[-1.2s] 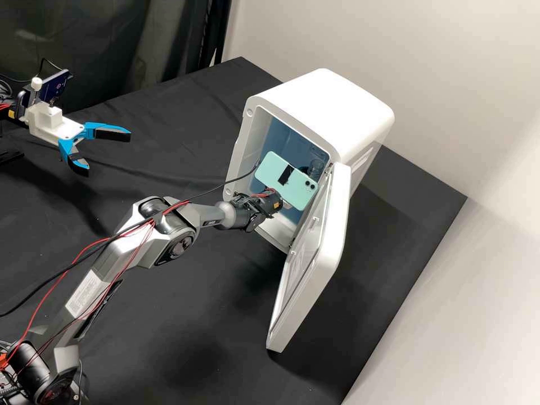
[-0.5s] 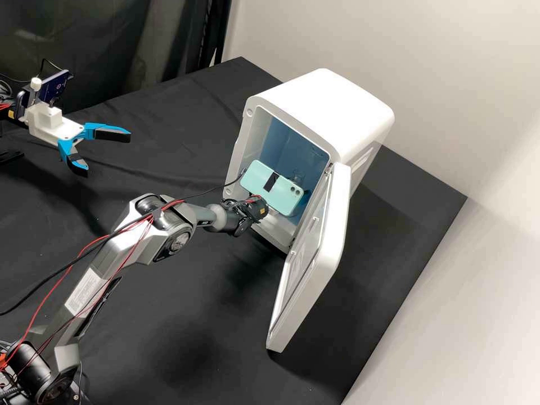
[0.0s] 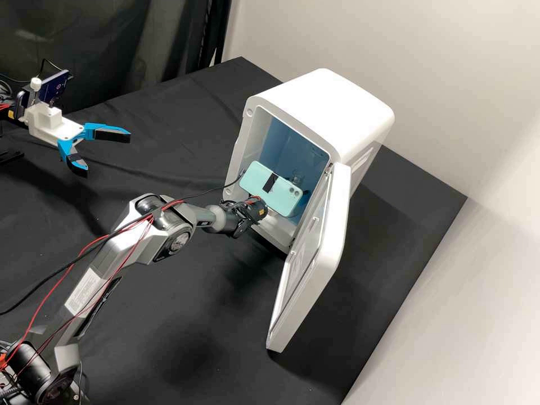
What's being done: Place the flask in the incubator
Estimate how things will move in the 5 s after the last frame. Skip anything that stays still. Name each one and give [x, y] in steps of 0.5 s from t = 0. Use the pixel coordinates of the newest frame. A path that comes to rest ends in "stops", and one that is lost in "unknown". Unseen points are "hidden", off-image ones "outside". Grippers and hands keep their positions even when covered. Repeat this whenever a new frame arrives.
robot's right gripper: [299, 202] [301, 204] [303, 204] [303, 204] [300, 209] [299, 213] [297, 211] [297, 211] [296, 211] [292, 211] [263, 212]

